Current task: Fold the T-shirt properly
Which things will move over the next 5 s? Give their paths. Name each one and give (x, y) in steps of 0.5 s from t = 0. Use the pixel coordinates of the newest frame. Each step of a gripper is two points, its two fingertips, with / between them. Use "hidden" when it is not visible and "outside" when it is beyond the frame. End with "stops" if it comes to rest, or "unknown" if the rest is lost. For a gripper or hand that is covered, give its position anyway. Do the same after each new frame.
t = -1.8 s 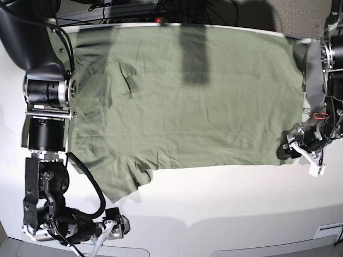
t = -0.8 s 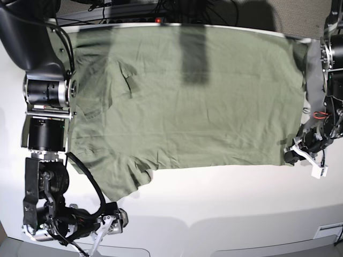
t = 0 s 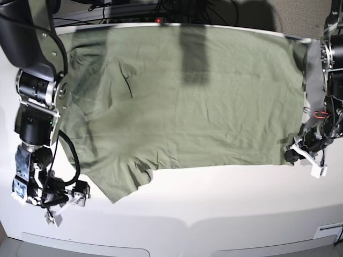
green T-shirt: (177, 99) (177, 99) (177, 99) (177, 99) (177, 99) (177, 99) (175, 99) (173, 98) (171, 96) (170, 92) (168, 84)
robot's left gripper: (283, 159)/(283, 159) (283, 159)/(283, 159) (283, 159)/(283, 159) (283, 159)/(283, 159) (283, 160)/(283, 160) (283, 161)/(283, 161) (279, 156)/(279, 156) (276, 152)/(276, 152) (290, 155)/(289, 155) (297, 140)/(297, 140) (287, 119)/(287, 118)
robot's right gripper: (86, 196)/(66, 194) (72, 170)/(53, 166) (81, 153)/(64, 150) (90, 155)/(74, 152) (85, 158)/(78, 157) (79, 164)/(79, 164) (70, 169)/(70, 169) (71, 153)/(70, 153) (64, 143)/(63, 143) (61, 145)/(61, 145) (49, 135)/(49, 135)

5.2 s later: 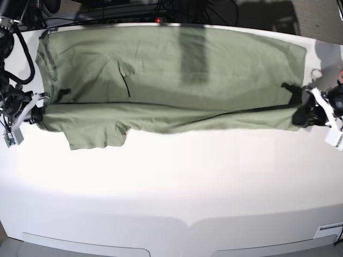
green T-shirt: (166, 80) (167, 77) (165, 72) (165, 71) (165, 70) (164, 70) (164, 70) (164, 85) (165, 103) (172, 110) (174, 110)
robot's left gripper: (293, 121)/(293, 120) (310, 123)/(310, 122) (305, 98)/(305, 98) (302, 81)/(301, 81) (296, 79)/(296, 79) (301, 79)/(296, 76) (285, 103)/(281, 101) (255, 68)/(250, 67) (252, 94)/(248, 94) (274, 105)/(271, 105) (270, 106)/(267, 106)
robot's right gripper: (41, 126)/(40, 126) (36, 127)/(36, 127) (38, 115)/(37, 115) (37, 109)/(36, 109) (37, 95)/(37, 95) (42, 93)/(33, 98) (48, 134)/(31, 140) (77, 100)/(61, 104) (80, 117)/(66, 116) (84, 142)/(70, 144) (84, 170)/(72, 173)

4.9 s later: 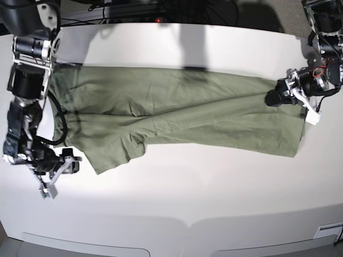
robot's left gripper: (269, 103)/(266, 103) (273, 119)/(269, 118) stops
robot's right gripper: (80, 171)/(68, 174) (89, 160)/(77, 163) (97, 159)/(85, 162) (102, 164)/(91, 165) (95, 184)/(83, 184) (95, 164)/(83, 164) (107, 158)/(99, 158) (105, 158)/(105, 158) (107, 142)/(107, 142) (93, 93)/(93, 93) (71, 88)/(71, 88)

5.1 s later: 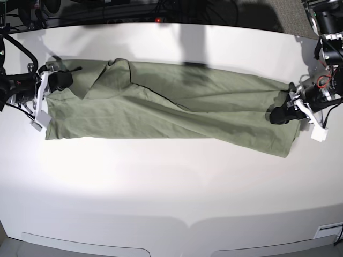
green T-shirt: (171, 105) (156, 95) (155, 95) (155, 95) (155, 95) (155, 95) (155, 95) (155, 95) (157, 98) (171, 107) (184, 108)
robot's left gripper: (273, 120)/(270, 119) (274, 120)/(270, 119) (274, 120)/(270, 119) (274, 120)/(270, 119) (276, 127)/(273, 127) (278, 131)/(275, 131) (278, 132)/(274, 131) (240, 116)/(237, 113) (233, 107)/(230, 105) (273, 108)/(269, 107) (287, 107)/(283, 106)
robot's right gripper: (70, 88)/(70, 88) (48, 90)/(48, 90) (54, 107)/(54, 107) (58, 112)/(58, 112) (52, 110)/(39, 110) (46, 141)/(31, 141) (93, 138)/(80, 146) (94, 108)/(82, 116) (96, 99)/(84, 106) (122, 116)/(110, 120) (129, 123)/(116, 128)

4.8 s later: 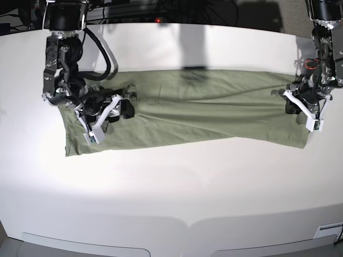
green T-shirt: (183, 108) (186, 107) (186, 107) (186, 107) (186, 107) (186, 107) (186, 107) (186, 108) (182, 109) (166, 110) (155, 110)
robot's left gripper: (286, 105)/(283, 104) (288, 118)/(284, 117) (303, 128)/(282, 122) (309, 133)/(289, 126) (319, 116)/(305, 116) (323, 110)/(311, 111) (296, 105)/(288, 108) (301, 107)/(295, 109) (294, 121)/(293, 121) (247, 130)/(247, 130) (197, 131)/(196, 131)
robot's right gripper: (130, 117)/(118, 121) (130, 131)/(117, 137) (130, 130)/(117, 137) (130, 131)/(117, 137) (135, 148)/(120, 158) (134, 147)/(120, 157) (134, 145)/(119, 155) (134, 145)/(119, 155) (134, 144)/(119, 154) (132, 156)/(117, 166) (130, 161)/(115, 171)

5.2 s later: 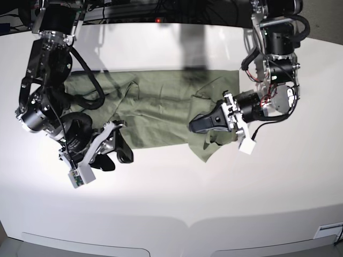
robot's left gripper: (193, 126)/(193, 126) (193, 112)/(192, 112) (172, 107)/(168, 106) (178, 139)/(173, 136) (225, 186)/(217, 181) (246, 231)/(237, 225) (249, 192)/(238, 184) (240, 192)/(227, 184) (250, 175)/(236, 167) (239, 124)/(227, 116) (237, 117)/(225, 110)
robot's right gripper: (130, 161)/(115, 171) (130, 161)/(115, 171) (130, 161)/(115, 171) (130, 162)/(115, 172) (92, 176)/(75, 181) (61, 141)/(47, 142) (62, 130)/(44, 130) (58, 134)/(40, 133) (76, 128)/(63, 124) (81, 128)/(71, 124) (80, 129)/(79, 129)

